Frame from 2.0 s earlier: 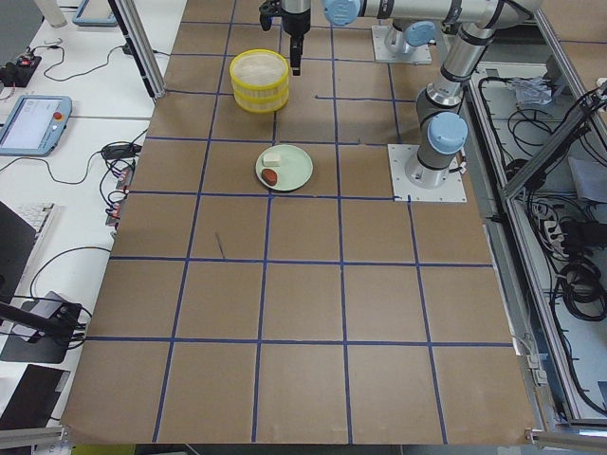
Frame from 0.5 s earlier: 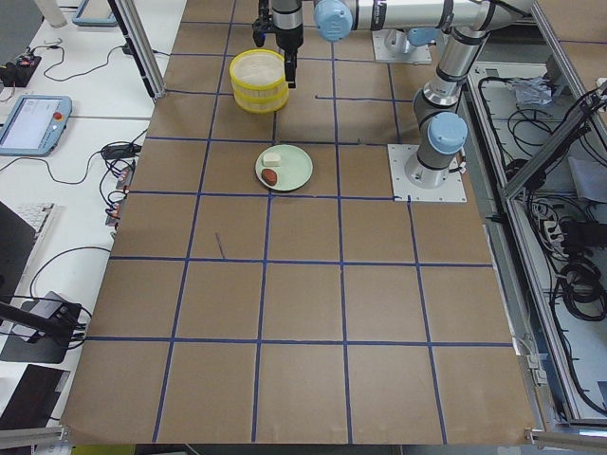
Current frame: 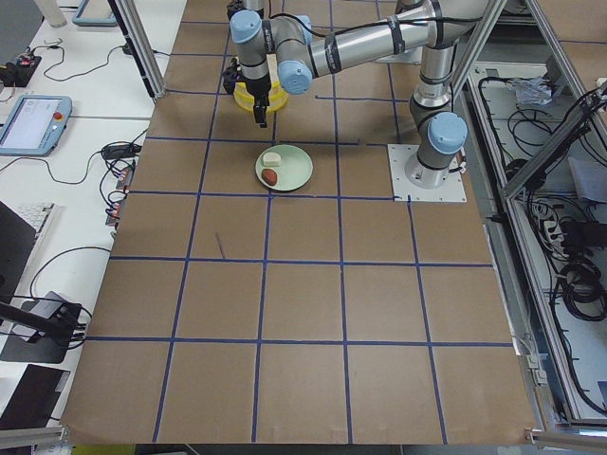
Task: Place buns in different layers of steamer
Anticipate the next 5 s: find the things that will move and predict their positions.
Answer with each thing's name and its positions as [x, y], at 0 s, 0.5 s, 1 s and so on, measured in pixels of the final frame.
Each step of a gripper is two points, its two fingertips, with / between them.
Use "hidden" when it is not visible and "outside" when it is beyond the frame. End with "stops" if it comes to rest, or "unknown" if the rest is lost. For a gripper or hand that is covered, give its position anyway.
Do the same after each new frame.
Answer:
white bun: [272, 159] [272, 159] [272, 159] [272, 159] [271, 156] [263, 139] [256, 122] [250, 105] [246, 88] [244, 81] [244, 81]
yellow steamer layer: [259, 75] [259, 61] [260, 47] [269, 26] [283, 3] stops
robot's left gripper: [264, 128]/[266, 109] [264, 131]/[267, 111] [263, 133]/[266, 114] [260, 153]/[263, 134] [270, 166]/[272, 148] [275, 164]/[276, 156] [258, 134]/[258, 132] [256, 81]/[256, 79] [257, 76]/[256, 68] [257, 81]/[255, 63] [257, 80]/[254, 61]
robot's right gripper: [254, 58]/[256, 46] [256, 55]/[257, 53] [260, 42]/[260, 41] outside outside stops

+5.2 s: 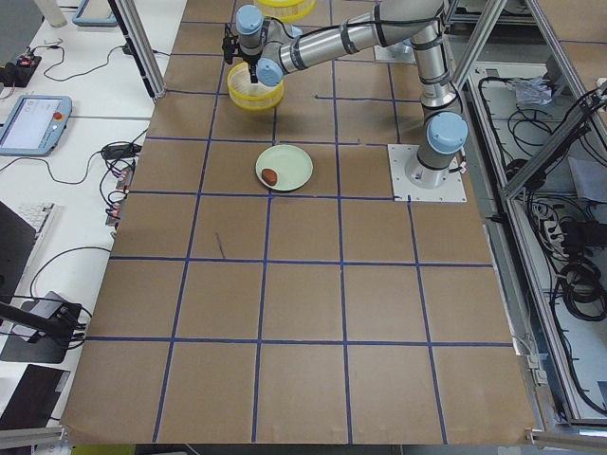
yellow steamer layer: [284, 1] [286, 0] [275, 23] [262, 48] [252, 69] stops
robot's left gripper: [255, 81]/[253, 62] [253, 98]/[252, 78] [262, 99]/[263, 80] [264, 96]/[265, 77] [267, 98]/[268, 79] [266, 100]/[268, 81] [266, 101]/[267, 82] [266, 102]/[267, 83] [263, 134]/[266, 114] [264, 156]/[270, 136] [269, 163]/[275, 143]
robot's right gripper: outside outside outside [264, 29]/[264, 27] [258, 48]/[258, 46] [259, 51]/[259, 50] [261, 53]/[262, 52] [257, 50]/[261, 41] [270, 7]/outside outside outside

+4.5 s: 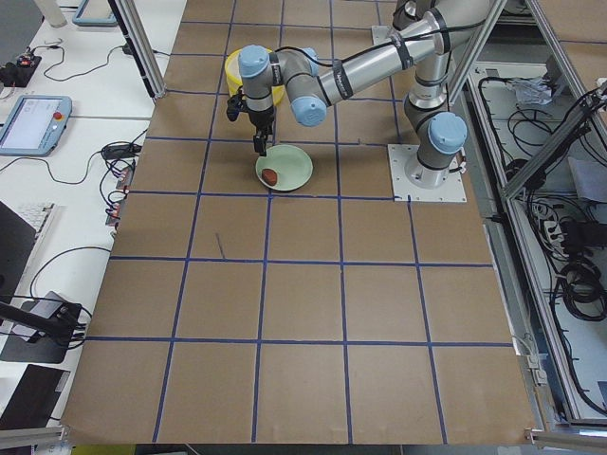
brown bun: [269, 176] [269, 176] [269, 176] [270, 176] [271, 176] [266, 160] [251, 119] [247, 96] [242, 73] [240, 62] [240, 62]
robot's left gripper: [265, 156]/[270, 136] [269, 163]/[275, 143] [270, 173]/[278, 155] [275, 181]/[283, 165] [277, 180]/[281, 172] [272, 169]/[273, 168] [256, 110]/[256, 109] [259, 59]/[259, 58] [257, 59]/[256, 50] [256, 61]/[253, 38] [256, 55]/[253, 30]

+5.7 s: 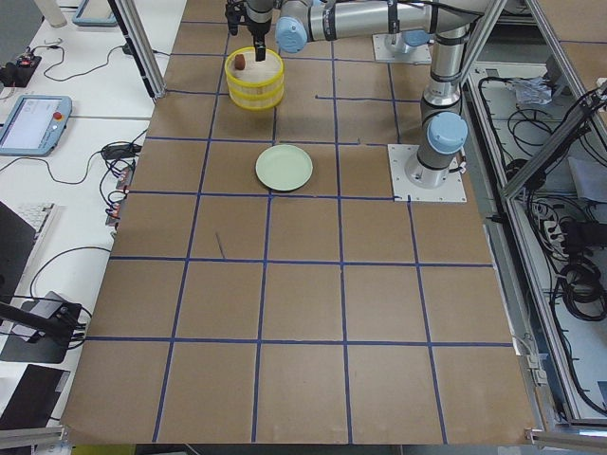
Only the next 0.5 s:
robot's left gripper: [258, 61]/[254, 37] [268, 67]/[267, 46]

